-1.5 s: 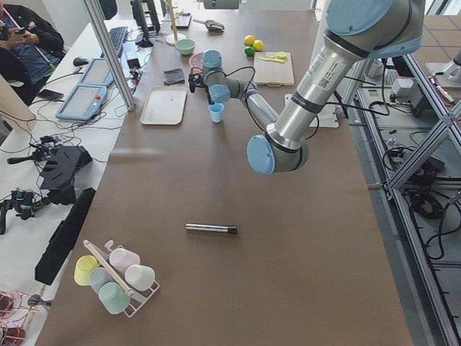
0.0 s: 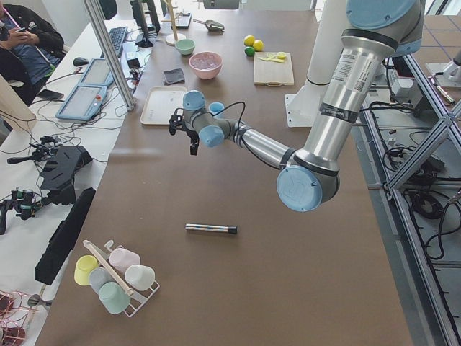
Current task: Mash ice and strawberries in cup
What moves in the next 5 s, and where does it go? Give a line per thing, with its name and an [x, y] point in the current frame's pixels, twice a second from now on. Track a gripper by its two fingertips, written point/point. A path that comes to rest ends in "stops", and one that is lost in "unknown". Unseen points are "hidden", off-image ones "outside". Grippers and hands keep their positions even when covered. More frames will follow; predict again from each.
steel muddler with black tip: [211, 228] [211, 228] [211, 228] [211, 228] [211, 228] [211, 228] [208, 221] [202, 206] [193, 172] [182, 128] [176, 87]
robot's left gripper: [195, 155]/[197, 139] [187, 193]/[191, 176] [186, 221]/[190, 202] [189, 231]/[192, 212] [191, 237]/[193, 219] [196, 234]/[198, 219] [199, 229]/[200, 222] [196, 220]/[198, 214] [167, 162]/[169, 157] [149, 107]/[152, 102] [166, 80]/[169, 76]

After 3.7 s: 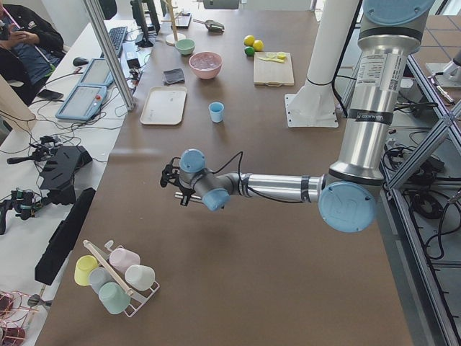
steel muddler with black tip: [200, 200] [189, 155] [178, 110] [183, 82] [197, 77] [204, 85] [209, 90] [209, 87] [210, 89] [212, 94] [206, 78]
robot's left gripper: [186, 201]/[188, 196] [157, 138]/[159, 133] [153, 96]/[156, 91] [174, 72]/[177, 68] [191, 70]/[196, 66] [196, 76]/[200, 73] [203, 85]/[208, 82] [205, 81]/[209, 78] [202, 81]/[207, 78] [206, 86]/[210, 83] [199, 71]/[204, 67]

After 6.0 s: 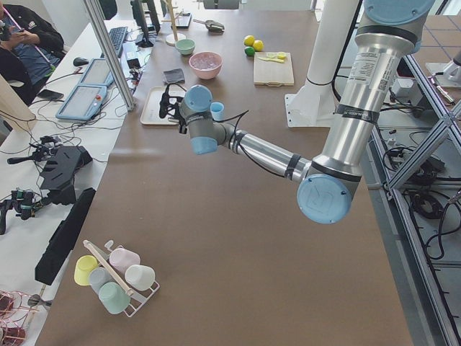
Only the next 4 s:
steel muddler with black tip: [192, 124] [198, 168] [204, 211] [209, 233] stops
robot's left gripper: [181, 126]/[182, 120] [187, 192]/[189, 185] [195, 227]/[197, 220] [196, 235]/[197, 228] [193, 238]/[198, 218] [166, 220]/[174, 198] [160, 216]/[171, 193] [161, 221]/[172, 198] [167, 231]/[175, 206]

